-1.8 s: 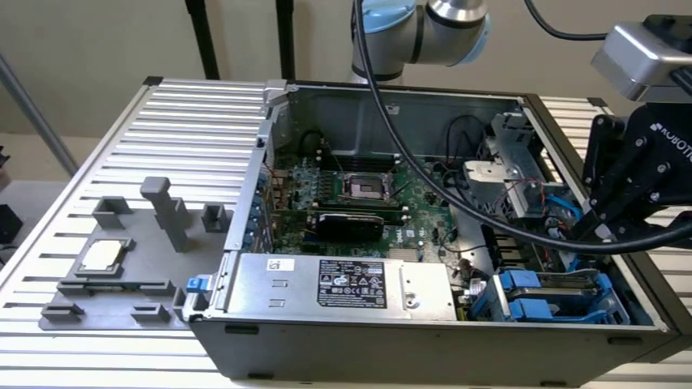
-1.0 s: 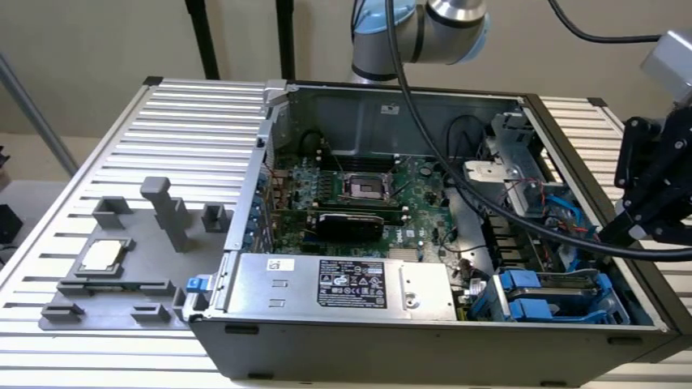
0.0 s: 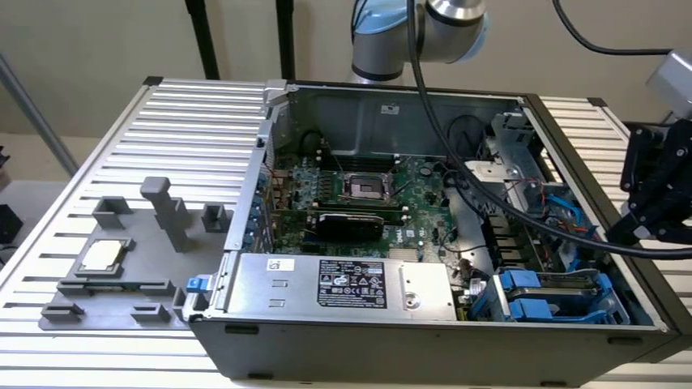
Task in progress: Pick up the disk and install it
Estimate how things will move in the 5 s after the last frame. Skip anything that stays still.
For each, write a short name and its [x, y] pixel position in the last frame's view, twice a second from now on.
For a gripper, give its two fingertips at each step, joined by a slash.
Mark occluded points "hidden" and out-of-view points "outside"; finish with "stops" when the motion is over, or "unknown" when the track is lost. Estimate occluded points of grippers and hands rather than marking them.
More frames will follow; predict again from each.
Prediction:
gripper: [618, 238]/[619, 238] [612, 240]/[612, 240] [606, 245]/[606, 245] [589, 248]/[590, 249] [579, 246]/[580, 247] [569, 238]/[576, 249] [553, 235]/[562, 252] [553, 238]/[562, 256] [558, 243]/[566, 261] [567, 246]/[576, 265] [579, 250]/[589, 269]

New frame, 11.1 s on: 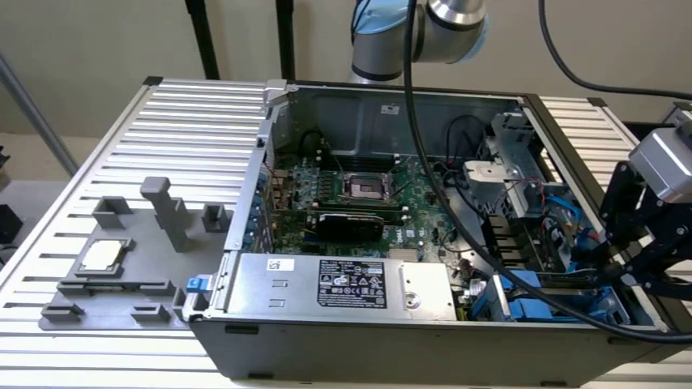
gripper: [596, 258]/[607, 279] [594, 259]/[606, 280] [595, 263]/[603, 276] [597, 263]/[600, 269] [591, 259]/[595, 264] [573, 258]/[576, 264] [556, 258]/[559, 264] [554, 259]/[557, 265] [555, 259]/[557, 265] [556, 260]/[558, 266] [561, 262]/[562, 267]

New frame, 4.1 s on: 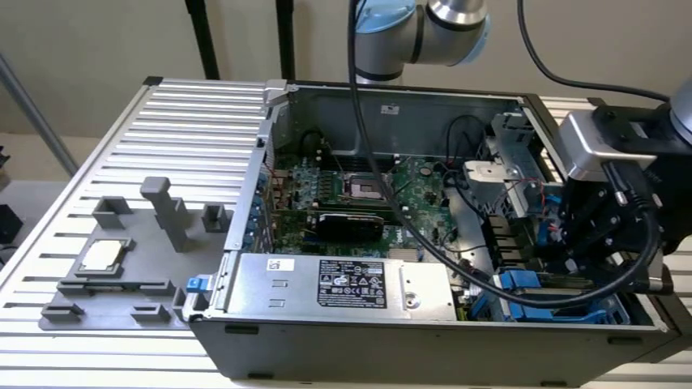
gripper: [555, 259]/[558, 265] [557, 261]/[558, 267] [562, 262]/[564, 267] [569, 264]/[571, 270] stops

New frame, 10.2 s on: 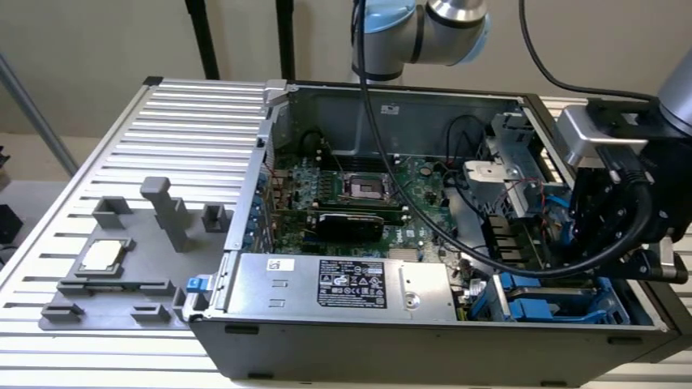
gripper: [570, 259]/[575, 272] [568, 256]/[573, 269] [554, 256]/[559, 269] [539, 255]/[544, 269] [536, 253]/[541, 266] [551, 241]/[557, 254] [562, 231]/[568, 244] [546, 232]/[552, 246] stops

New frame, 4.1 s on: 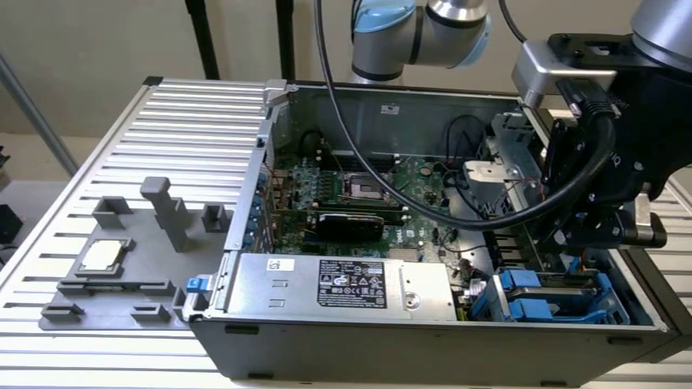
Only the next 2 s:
gripper: [544, 232]/[549, 246] [544, 232]/[549, 246] [544, 232]/[549, 246] [555, 231]/[561, 244] [560, 226]/[565, 239]

